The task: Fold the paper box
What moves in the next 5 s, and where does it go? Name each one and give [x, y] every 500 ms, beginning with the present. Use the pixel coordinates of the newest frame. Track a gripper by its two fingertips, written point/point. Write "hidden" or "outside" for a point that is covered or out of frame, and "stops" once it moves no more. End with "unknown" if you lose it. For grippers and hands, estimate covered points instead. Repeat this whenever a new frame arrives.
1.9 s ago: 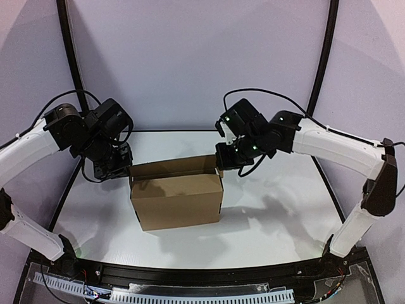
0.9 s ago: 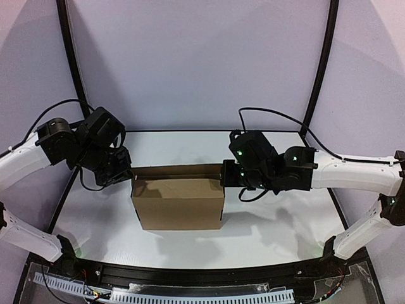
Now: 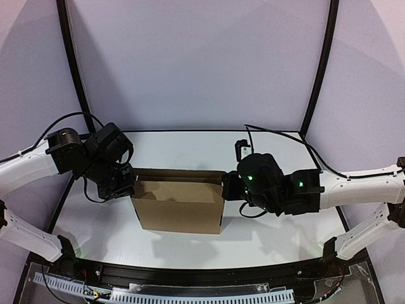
brown cardboard box: [179, 202] [179, 202] [179, 201] [179, 201] [180, 202] [181, 201] [182, 200] [183, 200] [183, 200] [183, 199] [183, 195]
left gripper: [135, 190]/[134, 193] [137, 189]/[136, 192] [136, 190]/[135, 192] [135, 189]/[134, 192] [135, 189]/[134, 191] [138, 186]/[137, 189] [146, 184]/[145, 186] [143, 174]/[142, 177] [161, 203]/[160, 205] [193, 228]/[193, 230] [202, 220]/[202, 223]
right gripper: [223, 195]/[223, 198] [221, 194]/[222, 197] [220, 192]/[221, 195] [217, 194]/[219, 197] [222, 206]/[224, 209] [215, 184]/[226, 208] [227, 167]/[244, 190] [234, 174]/[259, 191] [221, 167]/[244, 179] [217, 166]/[233, 176] [215, 170]/[229, 179]

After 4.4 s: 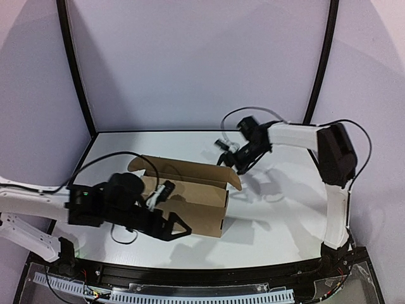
brown cardboard box: [183, 200] [183, 196] [184, 190] [185, 188] [185, 188] [185, 188] [185, 188] [185, 187] [186, 183] [185, 179] [184, 175]
left gripper: [191, 230]/[190, 232] [200, 222]/[199, 225] [204, 211]/[203, 213] [151, 159]/[150, 161] [139, 133]/[138, 135] [147, 141]/[145, 144] [148, 152]/[146, 155] [148, 150]/[146, 152] [147, 147]/[145, 150] stops
right gripper: [218, 165]/[234, 175] [215, 169]/[230, 178] [211, 169]/[225, 180] [242, 144]/[257, 157] [237, 158]/[253, 167] [224, 177]/[235, 182] [225, 179]/[230, 182] [225, 178]/[229, 180] [223, 173]/[226, 175] [219, 164]/[221, 166] [214, 156]/[216, 158]

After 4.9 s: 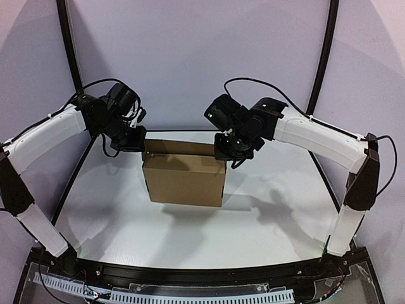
brown cardboard box: [185, 175] [182, 174] [181, 173] [181, 174] [179, 176] [175, 178] [172, 179] stops
left gripper: [145, 148]/[144, 151] [142, 149]/[141, 151] [142, 148]/[140, 151] [141, 153]/[140, 155] [141, 157]/[140, 160] [142, 160]/[141, 163] [140, 158]/[138, 161] [135, 152]/[133, 155] [131, 153]/[130, 156] [130, 156]/[128, 159] [129, 157]/[128, 160]
right gripper: [215, 157]/[217, 160] [211, 151]/[213, 154] [209, 151]/[211, 154] [209, 155]/[211, 157] [207, 161]/[209, 163] [204, 168]/[206, 170] [193, 161]/[195, 172] [196, 150]/[199, 163] [201, 153]/[204, 159] [200, 156]/[202, 160] [201, 157]/[202, 161]

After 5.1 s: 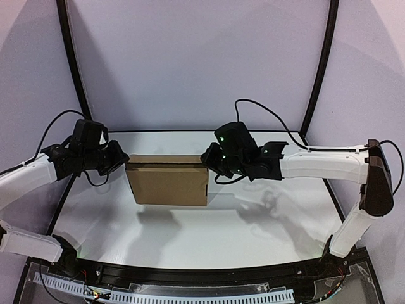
left gripper: [129, 157]/[128, 160] [127, 160]/[126, 162] [125, 161]/[124, 163] [124, 161]/[123, 163] [124, 162]/[116, 166] [128, 162]/[118, 166] [127, 162]/[123, 165] [126, 163]/[124, 166] stops
right gripper: [201, 157]/[202, 161] [199, 162]/[201, 166] [201, 162]/[210, 166] [200, 162]/[211, 166] [198, 161]/[208, 165] [199, 161]/[205, 164] [200, 162]/[204, 165] [200, 163]/[203, 166] [200, 165]/[203, 167] [199, 169]/[201, 172] [198, 169]/[201, 172]

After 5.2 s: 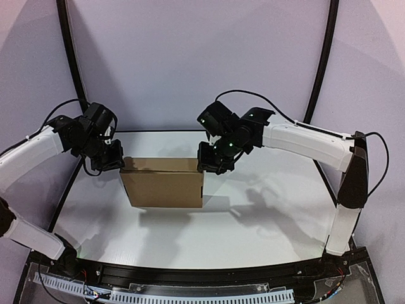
left gripper: [125, 165]/[123, 168] [122, 166]/[107, 171] [116, 158]/[99, 169] [118, 164]/[107, 176] [120, 158]/[111, 171] [124, 164]/[119, 171] [123, 164]/[121, 167] [123, 164]/[122, 166] [124, 163]/[123, 165] [116, 152]/[115, 155] [99, 123]/[97, 126]
right gripper: [197, 169]/[201, 172] [196, 167]/[208, 171] [196, 160]/[210, 165] [194, 160]/[208, 166] [193, 165]/[206, 169] [193, 165]/[206, 169] [193, 165]/[206, 170] [193, 165]/[206, 170] [193, 165]/[206, 169] [198, 156]/[210, 161] [212, 131]/[221, 138]

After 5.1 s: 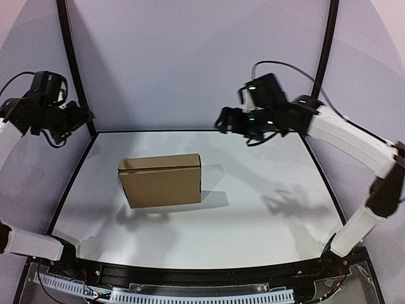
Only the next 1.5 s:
brown cardboard box: [162, 181] [161, 181] [159, 195] [162, 219]
left gripper: [94, 116]/[92, 118] [102, 125]/[100, 128] [102, 135]/[100, 137] [92, 148]/[90, 150]
right gripper: [215, 125]/[223, 132] [185, 126]/[198, 134] [167, 189]/[183, 196] [198, 189]/[214, 200]

